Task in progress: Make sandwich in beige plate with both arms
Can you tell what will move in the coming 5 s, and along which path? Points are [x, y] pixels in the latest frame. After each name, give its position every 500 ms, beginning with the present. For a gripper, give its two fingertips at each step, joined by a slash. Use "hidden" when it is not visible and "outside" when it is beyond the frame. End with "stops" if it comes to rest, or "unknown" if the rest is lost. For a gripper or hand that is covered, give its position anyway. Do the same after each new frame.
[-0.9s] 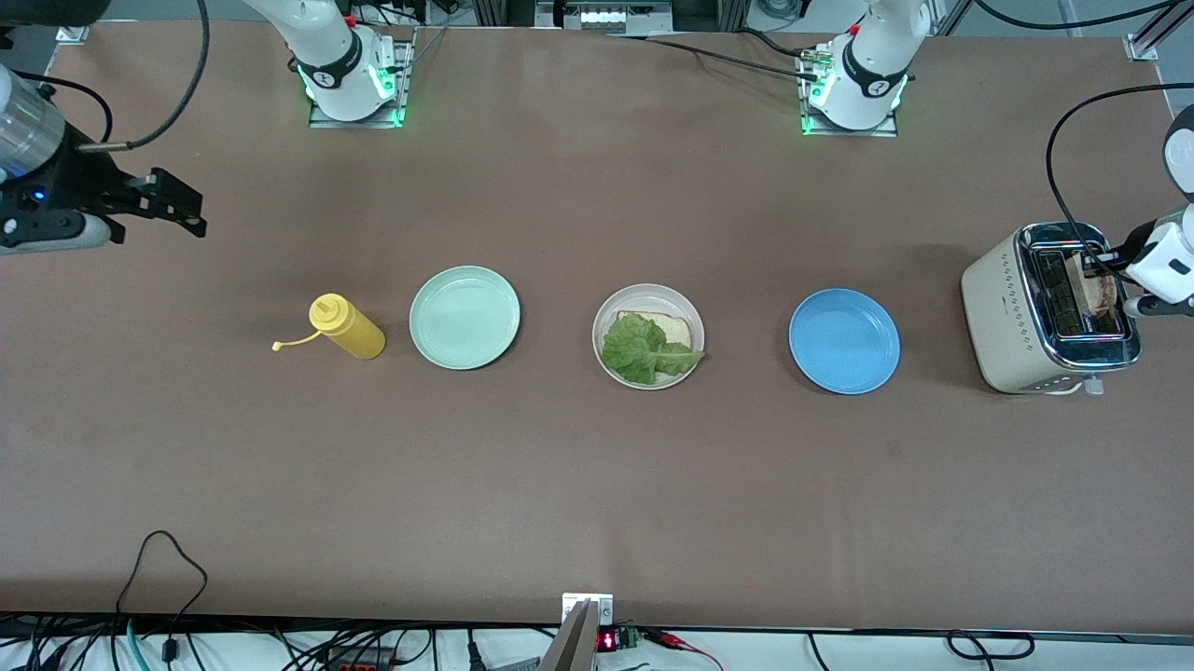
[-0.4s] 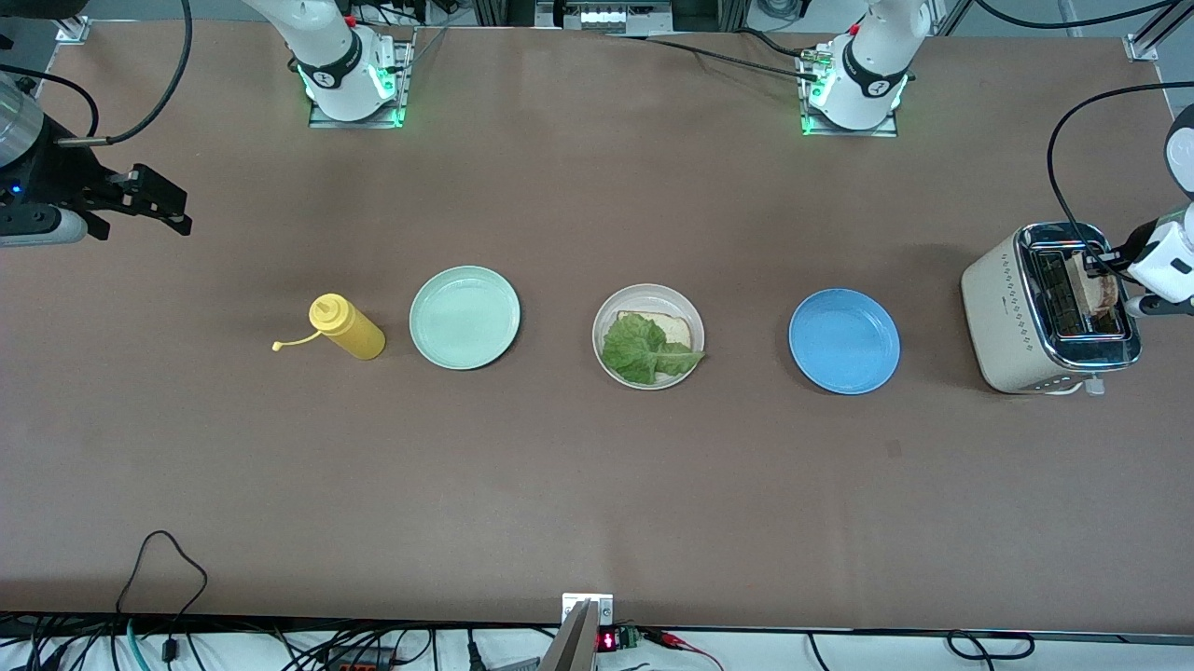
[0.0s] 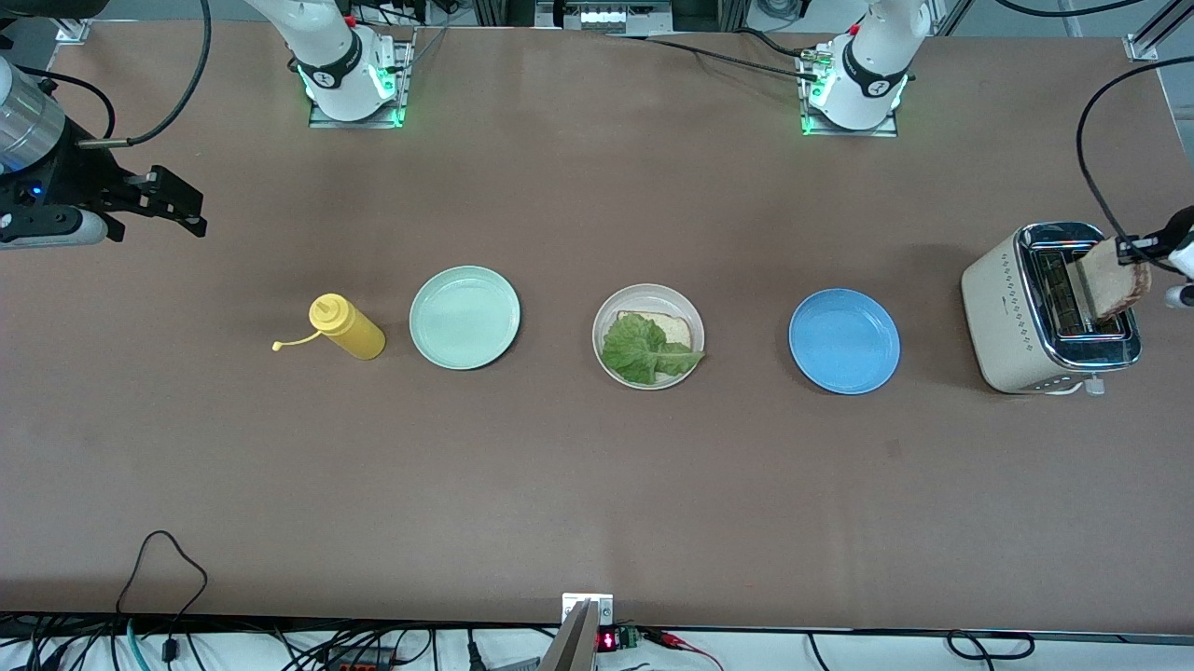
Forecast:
slice of toast: [1112, 278] [1105, 265] [955, 272] [793, 290] [686, 330] [657, 346] stops
robot's left gripper: [1120, 260]/[1127, 259] [1121, 240]/[1128, 240] [989, 245]/[996, 247] [809, 261]/[814, 263] [688, 319]/[691, 320] [660, 328]/[662, 329] [684, 324]/[686, 325] [676, 326]/[678, 329] [690, 328]/[701, 344] [721, 320]/[737, 347] [754, 300]/[778, 330]
robot's right gripper: [124, 235]/[199, 231] [117, 236]/[193, 233] [116, 235]/[192, 232] [115, 235]/[191, 232] [101, 234]/[179, 232] stops

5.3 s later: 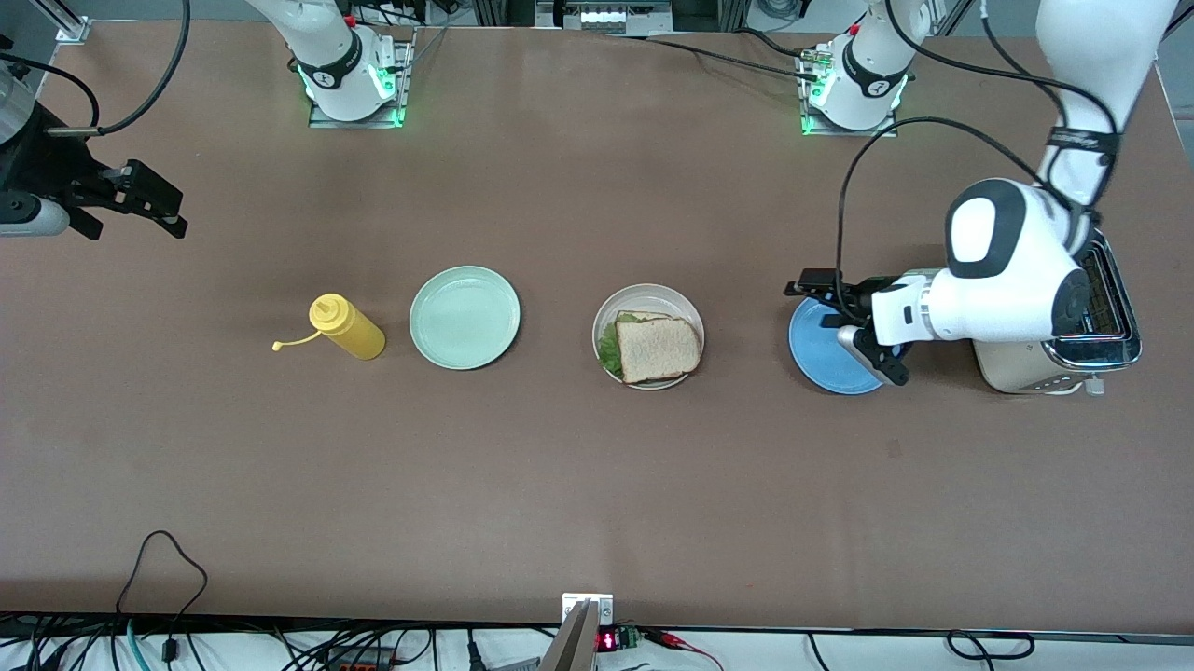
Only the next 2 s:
robot's left gripper: [788, 290]/[820, 320] [863, 273]/[914, 298] [926, 255]/[994, 275] [975, 262]/[1050, 269] [971, 237]/[1046, 244]

